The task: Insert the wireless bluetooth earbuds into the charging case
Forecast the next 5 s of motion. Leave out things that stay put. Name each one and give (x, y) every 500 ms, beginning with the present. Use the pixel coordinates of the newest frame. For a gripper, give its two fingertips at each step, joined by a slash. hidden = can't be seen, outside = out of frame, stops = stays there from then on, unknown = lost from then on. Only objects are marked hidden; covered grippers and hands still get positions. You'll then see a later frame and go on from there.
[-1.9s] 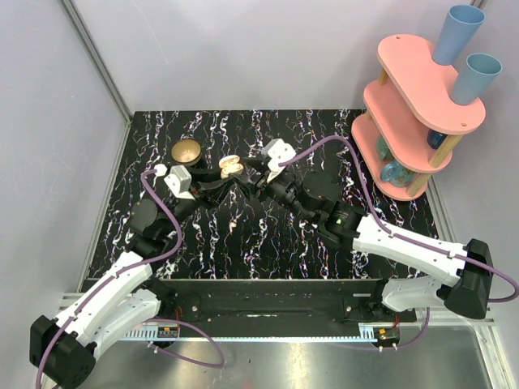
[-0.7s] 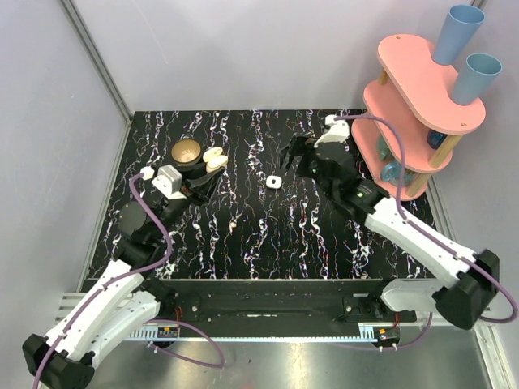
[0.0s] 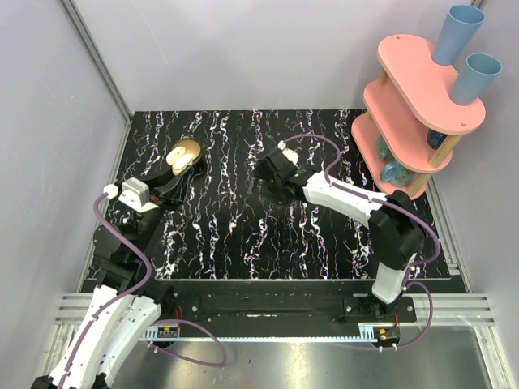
cream charging case: (179, 160) (178, 164) (174, 167) (170, 170) (167, 173) (165, 174) stops
left gripper: (178, 165)/(192, 167) (177, 169)/(190, 171) (174, 172)/(187, 174) (170, 175)/(183, 176) (167, 178)/(180, 178) (165, 179)/(178, 179) stops
right gripper: (251, 190)/(260, 194) (237, 195)/(247, 199) (239, 194)/(254, 203) (237, 201)/(254, 213) (227, 217)/(244, 230) (226, 216)/(242, 228) (226, 217)/(240, 227) stops

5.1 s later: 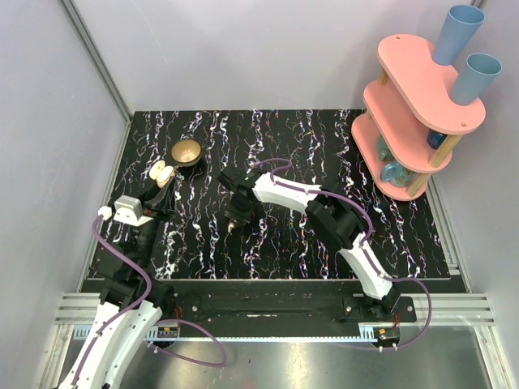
cream charging case: (161, 173) (162, 173) (168, 172) (183, 167) (202, 163) (211, 163) stops
cream earbud: (231, 225) (231, 224) hidden hidden (248, 147) (229, 151) (212, 162) (207, 166) stops
left gripper: (163, 179)/(175, 177) (163, 179)/(175, 178) (168, 177)/(181, 177) (182, 172)/(194, 173) (200, 168)/(213, 172) (209, 168)/(222, 173) stops
right gripper: (227, 218)/(236, 224) (229, 220)/(234, 224) (240, 198)/(245, 201) (249, 169)/(252, 170) (248, 147)/(250, 144) (229, 152)/(231, 148) (212, 162)/(214, 158) (207, 165)/(210, 160) stops

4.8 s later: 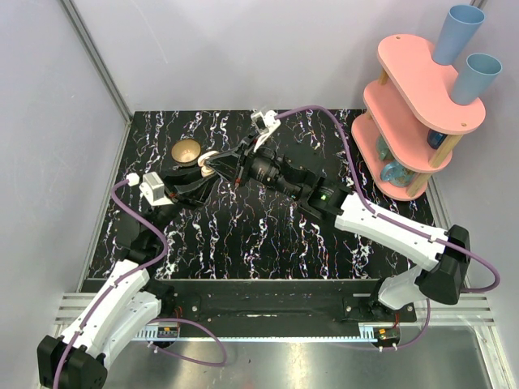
cream charging case: (209, 163) (208, 162) (208, 161) (207, 161) (207, 161) (210, 163) (218, 169) (228, 178) (233, 178) (233, 176) (232, 174)
cream earbud: (205, 166) hidden hidden hidden hidden (208, 169) (215, 174) (224, 182) (229, 182) stops
left gripper: (207, 167)/(220, 173) (206, 167)/(218, 173) (205, 166)/(217, 173) (204, 165)/(216, 173) (204, 165)/(216, 173) (208, 167)/(220, 173) (216, 173)/(227, 179) (226, 180)/(236, 188) (230, 181)/(240, 190) (230, 179)/(240, 187) (228, 175)/(238, 184)
right gripper: (204, 165)/(207, 160) (204, 166)/(206, 162) (199, 170)/(209, 159) (196, 171)/(209, 157) (195, 170)/(208, 156) (212, 153)/(233, 138) (227, 141)/(248, 128) (236, 135)/(251, 125) (226, 145)/(245, 128) (225, 156)/(244, 137) (227, 159)/(247, 141)

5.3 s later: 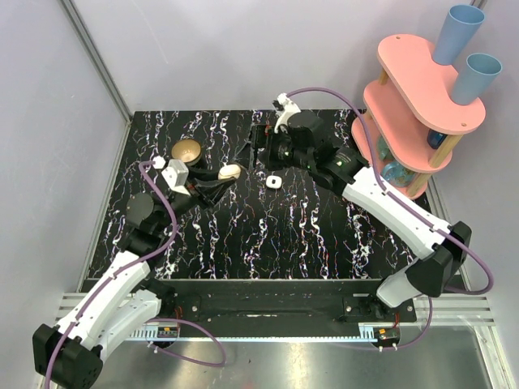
cream charging case: (230, 173) (239, 177) (250, 183) (262, 191) (274, 199) (273, 205) (273, 206) (270, 207) stops
left gripper: (226, 173)/(236, 179) (237, 176)/(245, 183) (247, 181)/(255, 189) (259, 187)/(266, 195) (270, 193)/(276, 202) (270, 200)/(277, 209) (269, 201)/(276, 210) (266, 199)/(272, 211) (263, 198)/(267, 211) (248, 186)/(252, 203) (233, 174)/(236, 195)
right gripper: (233, 160)/(251, 146) (265, 162)/(276, 161) (280, 161)/(288, 166) (283, 160)/(290, 165) (285, 159)/(292, 164) (285, 159)/(292, 164) (285, 161)/(292, 165) (285, 164)/(292, 168) (286, 164)/(293, 168) (296, 165)/(303, 169) (306, 166)/(314, 170)

